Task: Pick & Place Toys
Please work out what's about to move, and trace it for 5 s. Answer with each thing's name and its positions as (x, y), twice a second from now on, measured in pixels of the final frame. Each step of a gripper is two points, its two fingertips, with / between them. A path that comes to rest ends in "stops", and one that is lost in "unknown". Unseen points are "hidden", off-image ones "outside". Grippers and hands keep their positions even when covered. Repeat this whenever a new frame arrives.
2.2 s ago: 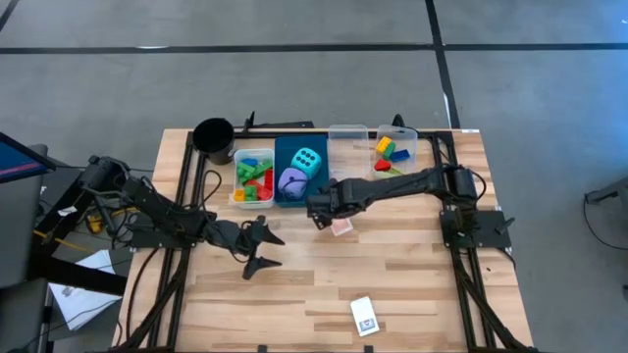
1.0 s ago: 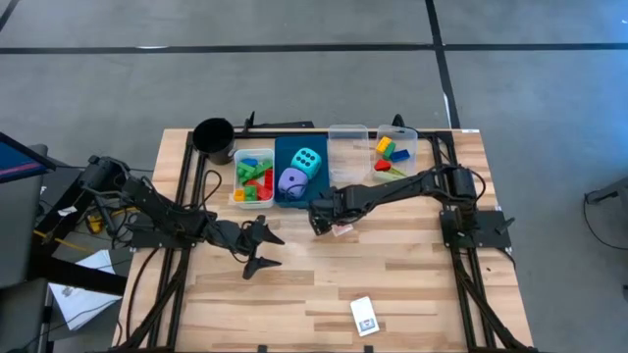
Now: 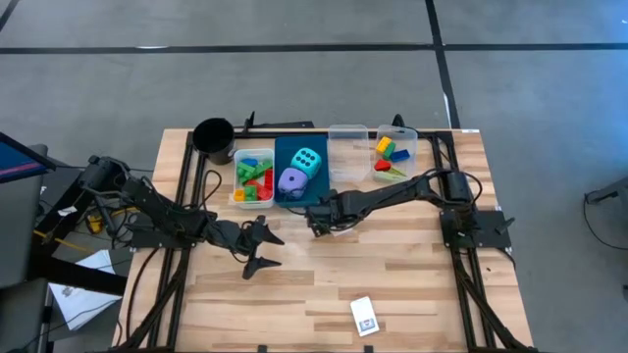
robot's right gripper: (327, 226)/(347, 217) (324, 221)/(342, 212) (327, 219)/(344, 210) (327, 221)/(345, 212) (322, 224)/(342, 213) (323, 222)/(344, 210) (323, 223)/(344, 211) (324, 223)/(345, 213) (328, 224)/(336, 220) (334, 196)/(338, 194) (343, 150)/(346, 148)

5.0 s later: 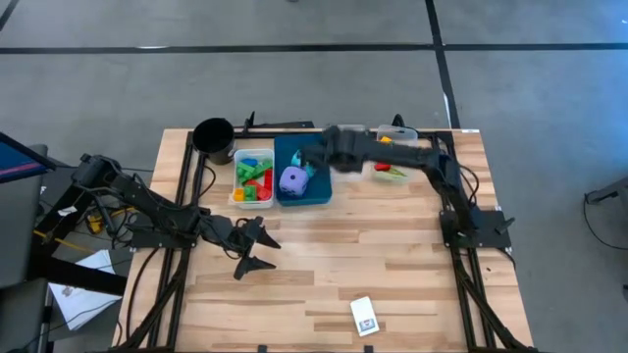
robot's left gripper: (281, 249)/(276, 267) (279, 254)/(274, 271) (277, 259)/(271, 277) (277, 259)/(271, 277) (276, 259)/(270, 278) (266, 262)/(261, 280) (267, 265)/(262, 282) (266, 272)/(257, 290) stops
robot's right gripper: (343, 150)/(346, 148) (339, 140)/(354, 132) (330, 182)/(348, 169) (338, 274)/(359, 262) (344, 311)/(366, 306) (325, 322)/(344, 310) (329, 321)/(352, 307) (342, 328)/(365, 313) (353, 335)/(378, 325) (347, 332)/(372, 324) (348, 328)/(375, 326)

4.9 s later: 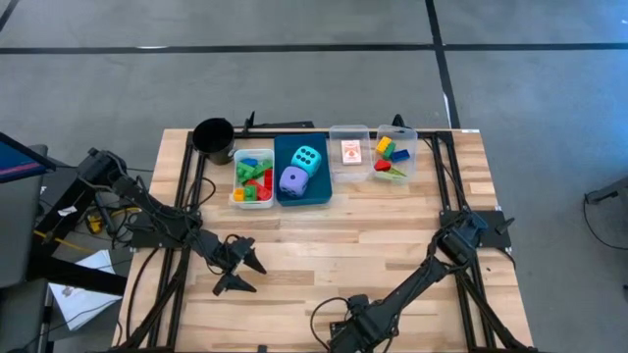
white playing card box: (365, 316) (365, 316) (365, 315) (363, 304) (355, 272) (336, 208) (331, 147) (350, 155) (350, 166) stops
robot's left gripper: (265, 275)/(256, 292) (265, 275)/(256, 292) (265, 275)/(256, 292) (265, 275)/(256, 292) (265, 275)/(256, 292) (265, 275)/(256, 292) (257, 283)/(248, 302) (248, 291)/(238, 310) (249, 290)/(239, 309) (259, 279)/(249, 296) (249, 251)/(233, 275)
robot's right gripper: (348, 329)/(375, 327) (345, 325)/(371, 321) (345, 323)/(371, 321) (349, 318)/(367, 318) (346, 285)/(365, 284) (331, 217)/(347, 214) (323, 163)/(339, 160) (329, 155)/(349, 148) (319, 182)/(341, 171) (318, 264)/(336, 243) (326, 306)/(346, 278)

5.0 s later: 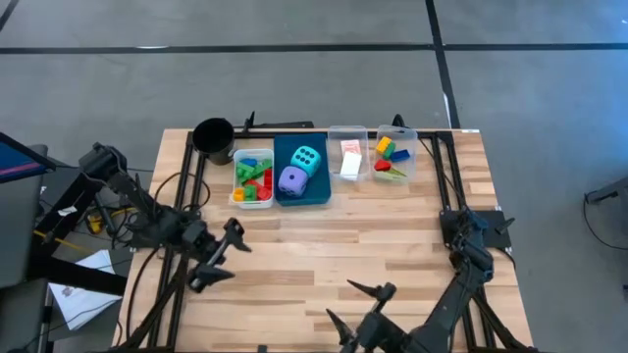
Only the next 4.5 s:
robot's left gripper: (249, 251)/(233, 275) (252, 208)/(246, 232) (253, 194)/(253, 216) (256, 198)/(258, 217) (252, 204)/(253, 221) stops
robot's right gripper: (326, 306)/(346, 278) (359, 231)/(380, 212) (373, 236)/(377, 216) (370, 228)/(369, 207) (367, 218)/(368, 198) stops

